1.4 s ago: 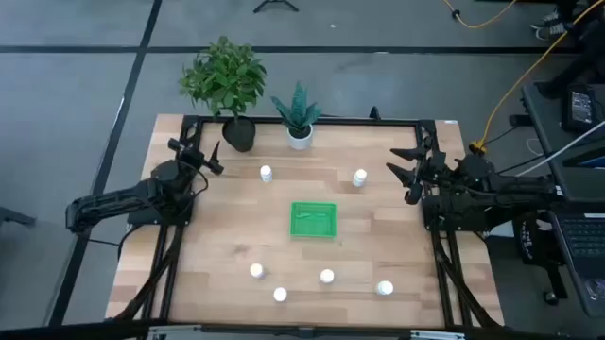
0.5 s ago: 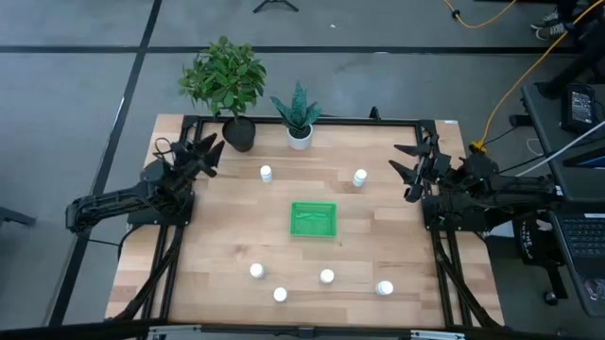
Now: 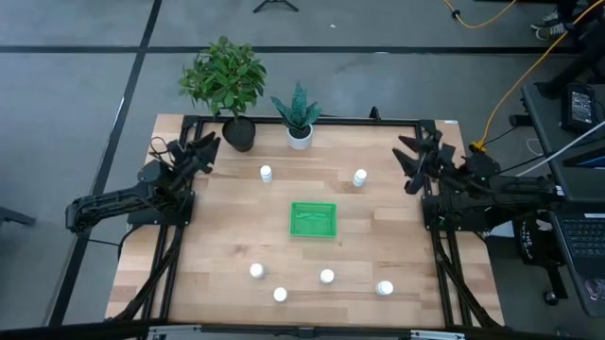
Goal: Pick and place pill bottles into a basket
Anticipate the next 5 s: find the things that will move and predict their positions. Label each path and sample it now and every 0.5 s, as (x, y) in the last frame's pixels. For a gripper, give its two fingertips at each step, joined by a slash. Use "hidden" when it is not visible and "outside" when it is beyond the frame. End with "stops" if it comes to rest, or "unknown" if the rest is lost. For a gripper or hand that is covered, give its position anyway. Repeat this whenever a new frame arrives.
white pill bottle: (359, 178) (359, 178) (359, 178) (359, 178) hidden hidden hidden hidden hidden (318, 190) (323, 211)
robot's left gripper: (215, 132)/(220, 137) (218, 134)/(222, 139) (235, 141)/(244, 155) (236, 152)/(247, 168) stops
robot's right gripper: (392, 147)/(398, 136) (389, 141)/(396, 129) (361, 154)/(368, 140) (357, 176)/(365, 162) (360, 181)/(370, 169) (356, 180)/(365, 167) (357, 183)/(365, 170) (359, 180)/(364, 172) (343, 178)/(346, 171) (319, 193)/(321, 183) (332, 217)/(333, 207)

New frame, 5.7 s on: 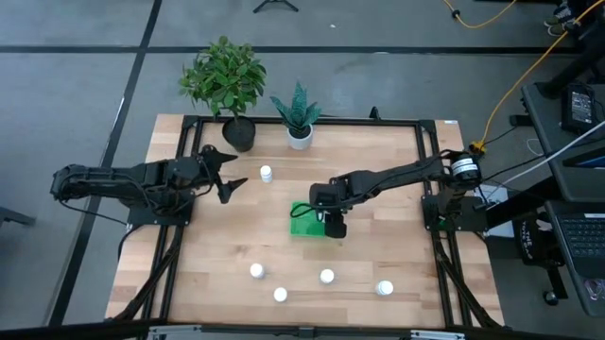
white pill bottle: (266, 174) (266, 174) (266, 174) (266, 174) (266, 174) (266, 174) (266, 174) (266, 174) (266, 174) (267, 174) (281, 172)
robot's left gripper: (239, 158)/(248, 179) (239, 157)/(249, 178) (240, 160)/(249, 181) (240, 154)/(248, 177) (254, 153)/(261, 175) (266, 161)/(273, 180) (264, 161)/(273, 179) (264, 165)/(271, 179) (265, 168)/(269, 177) (268, 173)/(270, 180) (283, 169)/(284, 178)
robot's right gripper: (328, 220)/(329, 210) (329, 220)/(331, 209) (320, 218)/(323, 201) (311, 158)/(318, 139) (357, 155)/(365, 141) (368, 151)/(376, 134) stops

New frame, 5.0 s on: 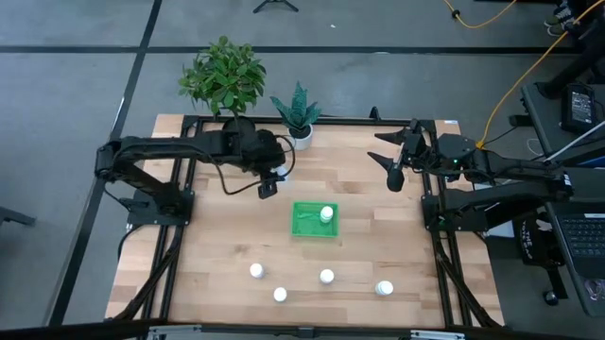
white pill bottle: (281, 172) (294, 175) (301, 196) (308, 210) (312, 213) (314, 213) (314, 212) (308, 210) stops
robot's left gripper: (283, 169)/(284, 178) (292, 169)/(293, 179) (301, 191)/(301, 201) (311, 206)/(312, 215) (315, 209)/(315, 218) (315, 206)/(315, 215) (314, 207)/(314, 216) (318, 203)/(317, 213) (317, 198)/(316, 212) (319, 194)/(319, 208) (322, 140)/(326, 157)
robot's right gripper: (368, 152)/(375, 135) (367, 154)/(374, 137) (367, 158)/(372, 141) (366, 166)/(370, 149) (366, 167)/(370, 149) (366, 167)/(370, 149) (366, 167)/(370, 149) (366, 167)/(370, 149) (366, 167)/(370, 149) (367, 168)/(371, 151) (374, 202)/(372, 184)

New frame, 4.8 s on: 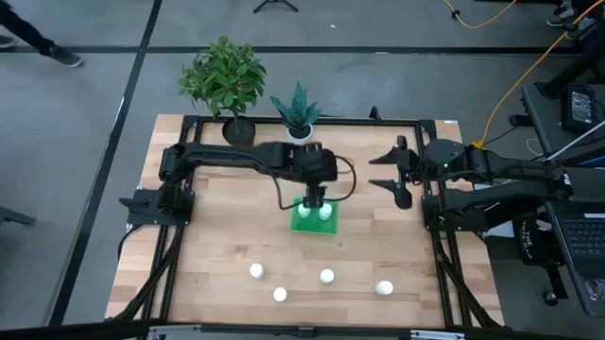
white pill bottle: (384, 288) (384, 288) hidden hidden hidden hidden hidden hidden hidden (321, 222) (321, 225)
robot's left gripper: (326, 169)/(327, 184) (282, 119)/(290, 137) (254, 149)/(259, 167) (252, 169)/(255, 185) (257, 174)/(259, 191) (257, 171)/(259, 188) (264, 171)/(266, 188) stops
robot's right gripper: (369, 182)/(369, 164) (387, 227)/(383, 209) (386, 267)/(386, 249) (379, 294)/(386, 278) (383, 294)/(396, 276) (382, 297)/(394, 279) (382, 298)/(387, 290) (371, 280)/(374, 271) (342, 236)/(343, 226) (330, 226)/(330, 216) (331, 229)/(330, 219)

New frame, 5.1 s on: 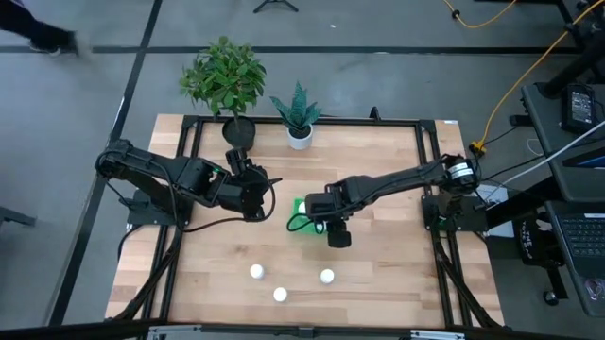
robot's left gripper: (263, 171)/(269, 187) (264, 170)/(269, 186) (263, 170)/(268, 186) (263, 170)/(268, 186) (263, 170)/(268, 186) (263, 170)/(268, 186) (264, 170)/(268, 186) (264, 170)/(268, 186) (261, 193)/(260, 210) (243, 230)/(244, 247) (255, 242)/(265, 264)
robot's right gripper: (330, 227)/(330, 218) (335, 226)/(334, 217) (338, 231)/(337, 222) (338, 233)/(337, 222) (338, 235)/(337, 223) (337, 235)/(336, 224) (337, 238)/(335, 223) (343, 240)/(342, 224) (354, 182)/(363, 165) (373, 186)/(379, 166) (393, 191)/(396, 170)

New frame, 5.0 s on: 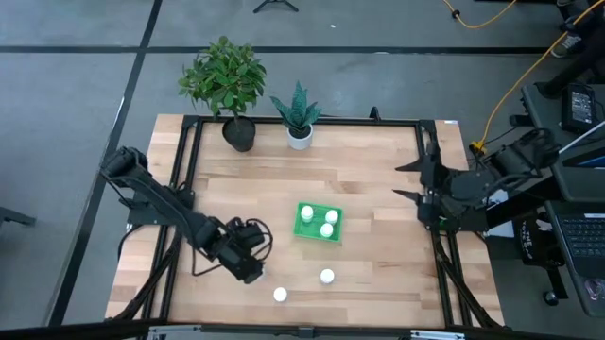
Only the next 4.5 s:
white pill bottle: (257, 271) hidden (257, 271) (257, 270) hidden hidden hidden (303, 221) stops
robot's left gripper: (255, 242)/(265, 264) (259, 260)/(272, 279) (251, 263)/(264, 282) (252, 262)/(261, 276) (261, 263)/(266, 272) (289, 244)/(294, 255) (301, 222)/(305, 233) (304, 215)/(306, 226) (304, 215)/(306, 226) (305, 222)/(307, 233)
robot's right gripper: (393, 191)/(396, 170) (402, 200)/(401, 181) (402, 199)/(401, 180) (401, 200)/(399, 181) (397, 203)/(396, 183) stops

